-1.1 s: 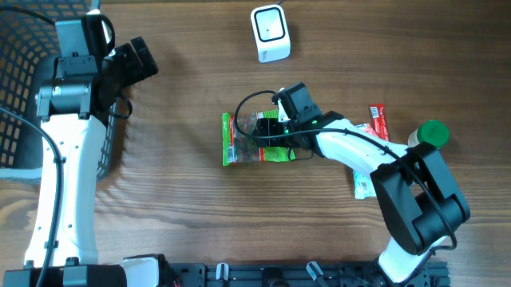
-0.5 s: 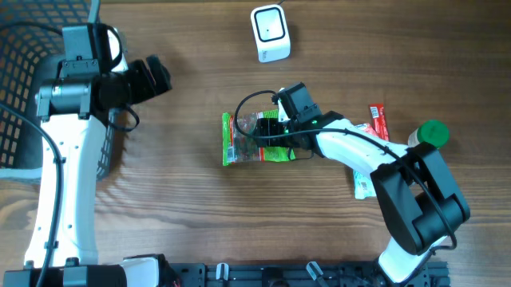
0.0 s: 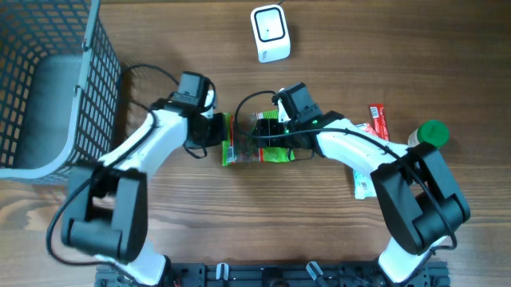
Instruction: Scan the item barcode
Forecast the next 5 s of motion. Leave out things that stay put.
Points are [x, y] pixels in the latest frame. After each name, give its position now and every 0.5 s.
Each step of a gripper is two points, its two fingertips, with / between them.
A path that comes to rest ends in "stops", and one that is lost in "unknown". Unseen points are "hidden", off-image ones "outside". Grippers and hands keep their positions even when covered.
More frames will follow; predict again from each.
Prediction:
green snack bag: [259, 138] [254, 140] [272, 142] [307, 137] [312, 128] [329, 52] [300, 5] [269, 8] [265, 6] [293, 83] [313, 137]
left gripper: [228, 119]/[227, 141] [235, 120]/[234, 140] [204, 99]/[208, 121] [179, 81]/[182, 109] [187, 78]/[192, 108] stops
right gripper: [257, 143]/[258, 122] [243, 143]/[246, 134] [267, 149]/[267, 142] [302, 148]/[302, 143] [308, 142]/[309, 136] [326, 59]/[327, 52] [295, 5]/[300, 3] [264, 7]/[273, 10] [260, 5]/[269, 7] [289, 80]/[300, 78] [318, 118]/[329, 105]

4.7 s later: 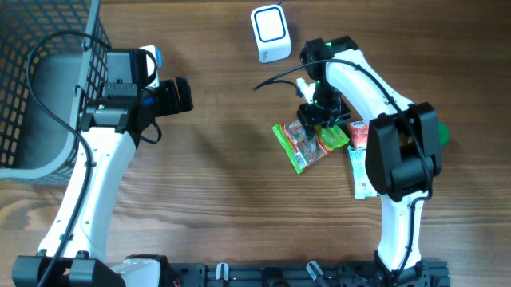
left gripper: [187, 78]/[192, 108] [187, 78]/[192, 108] [187, 78]/[192, 108] [187, 78]/[192, 108] [187, 78]/[192, 108] [187, 78]/[192, 108] [143, 107]/[170, 129] [71, 155]/[133, 163] [59, 167]/[130, 169] [105, 149]/[162, 152] [129, 143]/[178, 146]
right gripper: [307, 132]/[321, 129] [326, 109]/[334, 88] [344, 86]/[347, 48] [359, 74]/[362, 25] [360, 105]/[381, 75] [361, 135]/[400, 124] [361, 147]/[408, 144] stops

